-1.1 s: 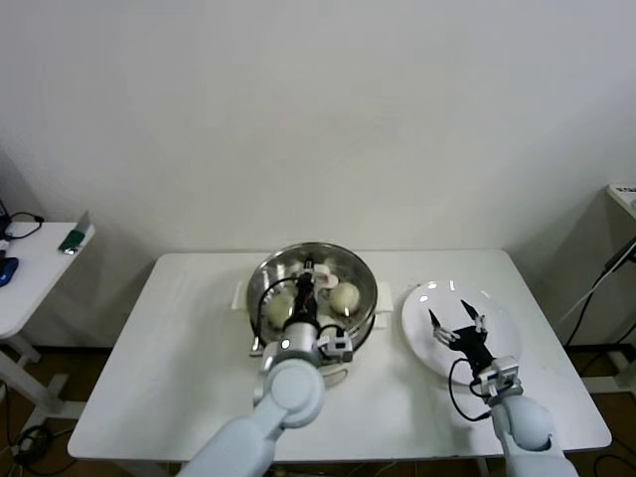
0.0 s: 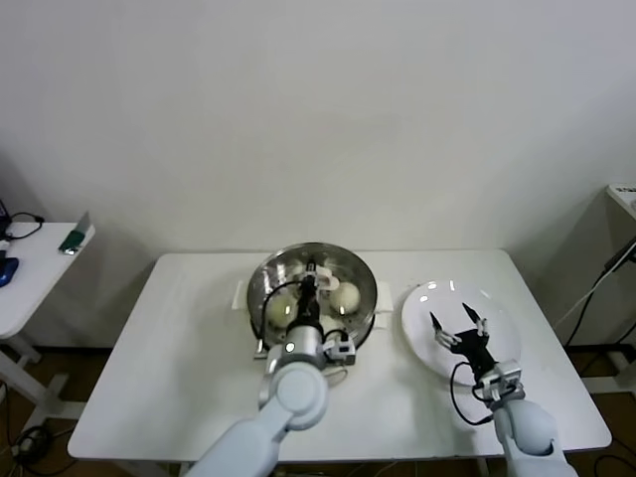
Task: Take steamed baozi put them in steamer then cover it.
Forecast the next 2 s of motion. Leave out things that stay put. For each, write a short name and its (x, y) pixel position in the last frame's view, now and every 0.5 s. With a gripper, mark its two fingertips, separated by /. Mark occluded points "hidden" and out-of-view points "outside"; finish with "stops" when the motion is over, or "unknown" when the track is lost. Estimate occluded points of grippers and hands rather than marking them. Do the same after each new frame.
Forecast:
robot's left gripper: (311, 257)/(311, 260) (303, 249)/(305, 265) (282, 260)/(295, 291) (219, 260)/(248, 288) (169, 284)/(214, 296)

